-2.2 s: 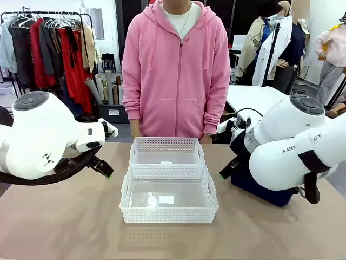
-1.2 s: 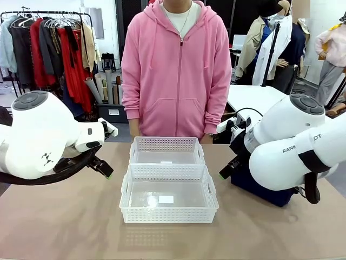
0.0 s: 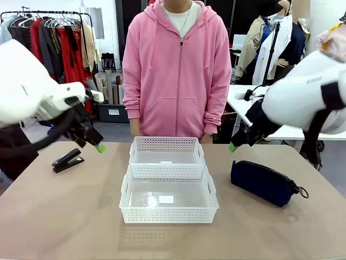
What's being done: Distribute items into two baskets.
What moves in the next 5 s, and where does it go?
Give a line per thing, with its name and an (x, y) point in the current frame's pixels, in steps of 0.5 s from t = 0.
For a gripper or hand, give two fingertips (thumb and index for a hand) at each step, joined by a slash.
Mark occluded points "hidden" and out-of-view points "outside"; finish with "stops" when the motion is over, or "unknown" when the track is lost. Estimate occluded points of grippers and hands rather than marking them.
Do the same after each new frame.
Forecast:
hand on the left: (139, 145)/(136, 151) (139, 145)/(136, 151) (139, 145)/(136, 151) (142, 144)/(138, 151) (145, 144)/(142, 151) (147, 143)/(144, 149) (137, 144)/(133, 151) (131, 145)/(127, 152) (130, 147)/(126, 154) (132, 148)/(128, 154) (138, 146)/(134, 153)
hand on the right: (201, 149)/(204, 156) (201, 149)/(204, 156) (201, 148)/(204, 156) (203, 140)/(204, 147) (207, 125)/(204, 133) (229, 129)/(246, 139) (227, 132)/(249, 144) (223, 131)/(246, 142) (223, 132)/(246, 143) (224, 133)/(246, 145) (226, 134)/(246, 148)
robot's left gripper: (102, 150)/(85, 145) (72, 128)/(58, 130) (23, 109)/(9, 113) (12, 113)/outside (17, 111)/outside stops
robot's right gripper: (249, 144)/(231, 148) (271, 131)/(254, 127) (302, 126)/(288, 115) (317, 122)/(305, 109) (316, 122)/(306, 108) (317, 122)/(308, 108) (317, 122)/(307, 108) (317, 122)/(307, 108) (307, 131)/(295, 121) (302, 143)/(288, 141) (290, 147)/(278, 154)

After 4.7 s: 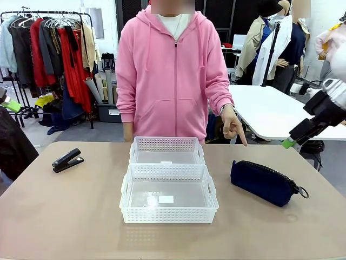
navy zippered pencil case: (263, 183) (263, 183) (263, 183) (263, 183) (263, 183) (263, 183) (262, 184) (262, 186) (262, 186) (264, 181) (273, 151)
hand on the left: (132, 147)/(129, 154) (141, 146)/(138, 152) (146, 144)/(143, 151) (145, 144)/(142, 150) (145, 144)/(142, 150) (144, 144)/(141, 150) (144, 143)/(141, 150) (142, 143)/(139, 149) (141, 142)/(138, 148) stops
hand on the right: (225, 133)/(246, 146) (226, 135)/(246, 149) (226, 135)/(245, 151) (226, 135)/(244, 151) (225, 134)/(243, 149) (223, 133)/(241, 148) (220, 134)/(231, 147) (214, 141)/(219, 150) (211, 144)/(215, 151) stops
robot's right gripper: (296, 144)/(283, 147) (287, 148)/(276, 158) (279, 153)/(271, 165) (274, 166)/(267, 179) (268, 174)/(263, 186) (266, 176)/(260, 188) (264, 181)/(261, 187) (263, 185)/(262, 186) (263, 185)/(262, 186) (263, 182)/(262, 183) (272, 150)/(271, 151)

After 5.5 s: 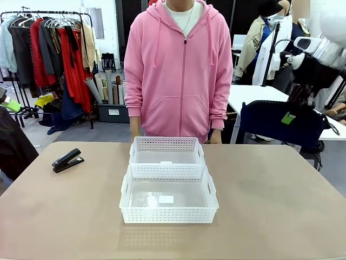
navy zippered pencil case: (283, 122) (282, 125) (282, 125) (282, 125) (282, 125) (282, 125) (282, 125) (274, 126) (259, 128) (245, 130) (232, 131)
hand on the left: (139, 142)/(136, 149) (141, 142)/(137, 149) (171, 124)/(167, 129) (175, 124)/(167, 132) (177, 123)/(167, 133) (175, 122)/(168, 131) (175, 121)/(169, 130) (176, 122)/(170, 131) (177, 123)/(172, 132) stops
hand on the right: (210, 146)/(214, 153) (210, 147)/(214, 154) (210, 147)/(215, 154) (207, 147)/(211, 154) (203, 147)/(207, 154) (200, 147)/(204, 154) (200, 148)/(203, 155) (201, 149)/(205, 156) (203, 149)/(207, 156) (205, 149)/(209, 156) outside
robot's right gripper: (284, 122)/(284, 123) (284, 124)/(284, 125) (283, 124)/(284, 125) (283, 124)/(284, 125) (283, 124)/(284, 125) (283, 124)/(284, 125) (283, 124)/(284, 125) (281, 125)/(282, 126) (261, 127)/(261, 128) (246, 129)/(246, 130) (235, 129)/(236, 130)

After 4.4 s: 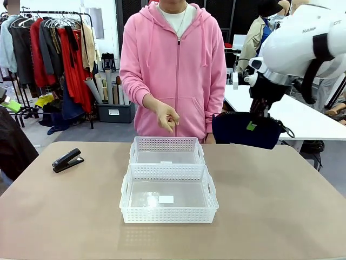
navy zippered pencil case: (248, 129) (235, 130) (226, 131) (222, 132) (236, 133) (255, 135) (273, 138) stops
hand on the left: (178, 124)/(172, 133) (178, 125)/(173, 133) (187, 90)/(183, 86) (209, 54)/(195, 32) (209, 49)/(193, 26) (203, 52)/(188, 31) (197, 55)/(183, 36) (199, 56)/(187, 37) (192, 84)/(180, 77) (180, 130)/(166, 143) (177, 137)/(163, 154)
robot's right gripper: (248, 128)/(249, 129) (237, 129)/(237, 130) (229, 130)/(229, 131) (223, 130)/(223, 132) (273, 127)/(274, 128) (274, 135)/(275, 136) stops

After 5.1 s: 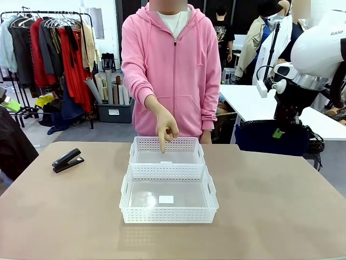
navy zippered pencil case: (273, 138) (271, 140) (263, 150) (254, 158) (238, 165) (218, 169) (198, 170) (187, 174) (179, 180) (174, 186) (171, 191)
hand on the left: (176, 136)/(163, 153) (176, 136)/(165, 151) (176, 136)/(165, 152) (177, 136)/(165, 152) (175, 138)/(164, 155) (176, 140)/(165, 157) (177, 140)/(164, 156) (171, 133)/(162, 147) (164, 125)/(159, 135) (157, 124)/(155, 132) (149, 134)/(147, 141)
robot's right gripper: (274, 135)/(275, 137) (274, 137)/(274, 138) (265, 148)/(266, 150) (256, 156)/(257, 158) (242, 162)/(243, 164) (221, 167)/(221, 169) (200, 167)/(200, 169) (183, 170)/(183, 172) (180, 175)/(180, 177) (176, 183)/(176, 184) (174, 190)/(174, 192)

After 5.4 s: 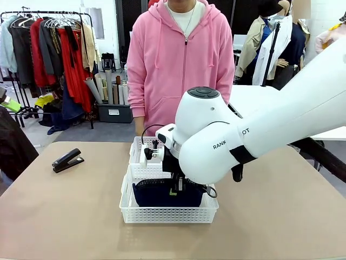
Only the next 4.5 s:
robot's right gripper: (173, 190)/(173, 194) (175, 173)/(175, 189) (181, 165)/(182, 188) (181, 166)/(181, 188) (181, 166)/(181, 188) (181, 164)/(182, 187) (215, 140)/(209, 156) (254, 122)/(242, 127) (285, 123)/(272, 118) (313, 128)/(301, 120)

